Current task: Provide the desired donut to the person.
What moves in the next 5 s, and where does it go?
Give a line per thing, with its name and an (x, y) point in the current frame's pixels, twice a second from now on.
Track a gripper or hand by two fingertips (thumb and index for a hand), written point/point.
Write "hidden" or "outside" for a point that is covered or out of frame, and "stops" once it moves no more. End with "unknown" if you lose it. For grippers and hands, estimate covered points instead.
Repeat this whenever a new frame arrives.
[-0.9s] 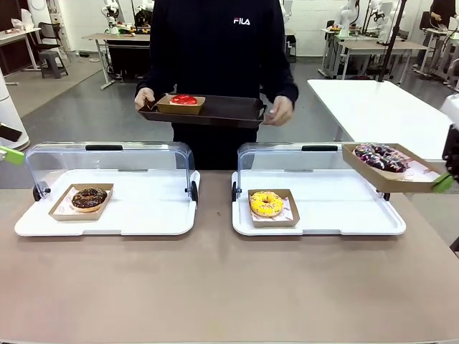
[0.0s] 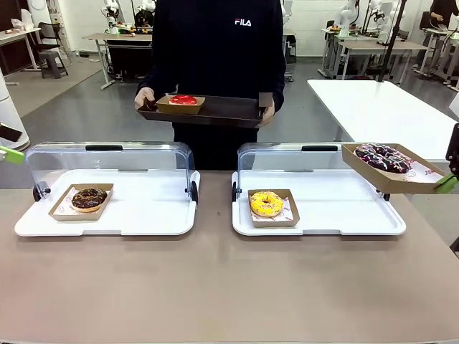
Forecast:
boxed chocolate donut with pink and white sprinkles: (392, 168) (390, 168) (390, 168) (390, 168) (390, 168) (362, 158) (314, 142) (267, 127) (244, 119) (240, 124) (240, 129)
boxed red glazed donut: (181, 104) (182, 105) (181, 115) (181, 121) (180, 127) stops
dark brown serving tray: (202, 111) (204, 111) (208, 123) (208, 128) (207, 133) stops
hand on the left: (153, 100)/(141, 109) (151, 97)/(142, 108) (144, 107)/(131, 118) (142, 114)/(131, 125) (139, 121)/(130, 132) (139, 123)/(130, 135) stops
hand on the right: (265, 113)/(260, 124) (263, 107)/(268, 119) (280, 120)/(288, 131) (281, 124)/(289, 134) (281, 127)/(290, 137) stops
robot's right gripper: (439, 190)/(439, 190) (438, 190)/(438, 190) (438, 190)/(438, 190) (438, 189)/(438, 190) (438, 189)/(438, 190) (436, 189)/(436, 189) (333, 148)/(334, 149) (270, 140)/(270, 140) (265, 129)/(265, 130) (260, 133)/(261, 139) (258, 125)/(260, 139)

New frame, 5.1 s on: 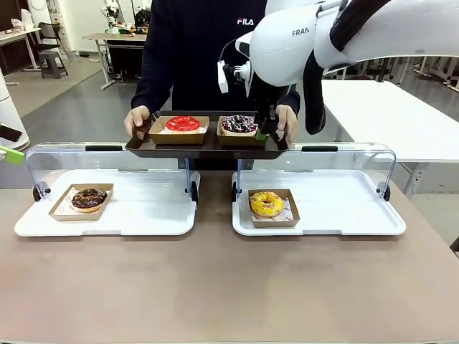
boxed chocolate donut with pink and white sprinkles: (240, 130) (240, 130) (239, 121) (250, 112) (285, 102) (327, 93) (363, 103) (374, 113) (374, 116) stops
boxed red glazed donut: (180, 130) (179, 128) (180, 120) (200, 114) (257, 109) (328, 106) (379, 118) (391, 127) (391, 130) stops
dark brown serving tray: (207, 135) (207, 133) (207, 125) (224, 117) (271, 111) (331, 106) (374, 115) (383, 123) (384, 127) stops
hand on the left: (139, 125)/(131, 135) (138, 123)/(130, 135) (141, 113)/(133, 126) (166, 110)/(160, 123) (237, 113)/(237, 124) (329, 118)/(332, 124) (387, 126)/(383, 132) (404, 130)/(399, 140) (410, 134)/(404, 142) (383, 141)/(378, 149) (309, 154)/(305, 163)
hand on the right: (280, 128)/(290, 139) (280, 127)/(290, 138) (279, 118)/(285, 130) (281, 108)/(286, 115) (295, 95)/(303, 98) (318, 83)/(327, 88) (344, 94)/(350, 97) (352, 102)/(358, 105) (356, 99)/(362, 100) (359, 97)/(364, 97) outside
robot's right gripper: (258, 118)/(261, 141) (259, 114)/(262, 139) (260, 117)/(263, 141) (260, 117)/(263, 141) (260, 117)/(263, 141) (301, 88)/(303, 113) (401, 98)/(406, 121) (418, 118)/(417, 141) (423, 125)/(422, 147) (429, 114)/(426, 136) (428, 109)/(424, 133)

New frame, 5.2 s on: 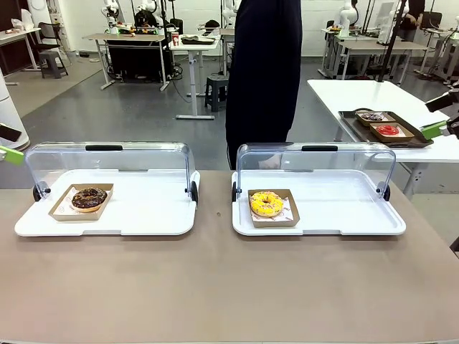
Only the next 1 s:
hand on the left: (279, 159)/(275, 168) (266, 161)/(261, 170) (259, 163)/(252, 171)

